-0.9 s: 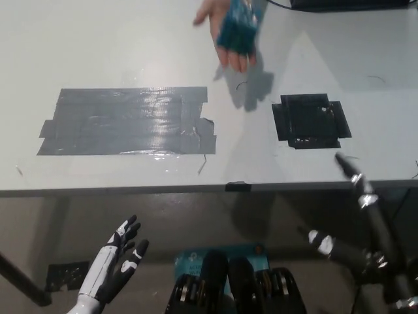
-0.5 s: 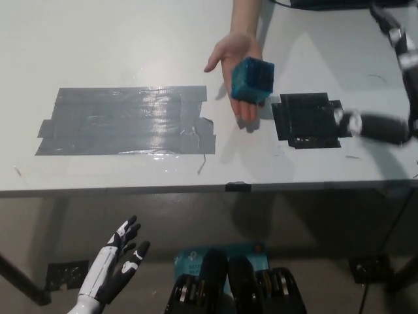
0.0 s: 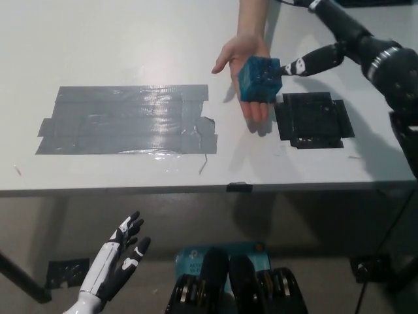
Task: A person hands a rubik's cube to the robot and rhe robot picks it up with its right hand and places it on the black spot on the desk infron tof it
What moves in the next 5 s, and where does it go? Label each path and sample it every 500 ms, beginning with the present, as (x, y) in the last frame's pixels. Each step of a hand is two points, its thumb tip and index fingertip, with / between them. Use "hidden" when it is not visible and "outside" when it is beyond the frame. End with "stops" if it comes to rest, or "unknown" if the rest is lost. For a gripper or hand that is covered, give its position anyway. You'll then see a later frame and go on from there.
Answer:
blue rubik's cube: (260, 79) (267, 74) (269, 67) (281, 40) (329, 12) (332, 70) (308, 93) (298, 103) stops
human hand: (214, 72)/(249, 121) (222, 65)/(255, 114) (229, 57)/(263, 106) (242, 38)/(276, 86) (281, 7)/(315, 56) (261, 14)/(270, 29) outside outside outside outside outside
left robot hand: (148, 238)/(138, 212) (151, 236)/(140, 209) (153, 232)/(142, 204) (155, 230)/(142, 201) (157, 231)/(144, 201) (159, 232)/(145, 201) (159, 225)/(145, 195) (159, 221)/(146, 192) (159, 222)/(146, 192) (157, 233)/(144, 204) (150, 253)/(143, 229)
right robot hand: (274, 71)/(272, 0) (271, 87)/(262, 25) (262, 79)/(256, 37) (268, 55)/(268, 3) (318, 24)/(325, 0) (319, 78)/(330, 35) (299, 105)/(304, 64) (305, 78)/(321, 30) (318, 69)/(352, 0) (289, 221)/(326, 149) (282, 269)/(308, 215)

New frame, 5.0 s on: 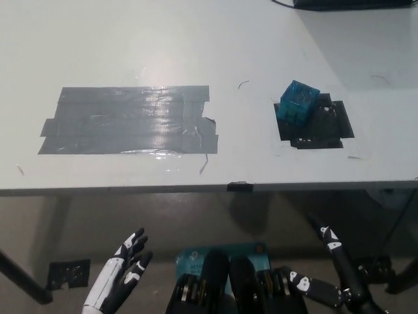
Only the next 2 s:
right robot hand: (282, 269)/(308, 215) (281, 266)/(310, 211) (279, 264)/(305, 209) (277, 263)/(302, 208) (275, 262)/(298, 207)

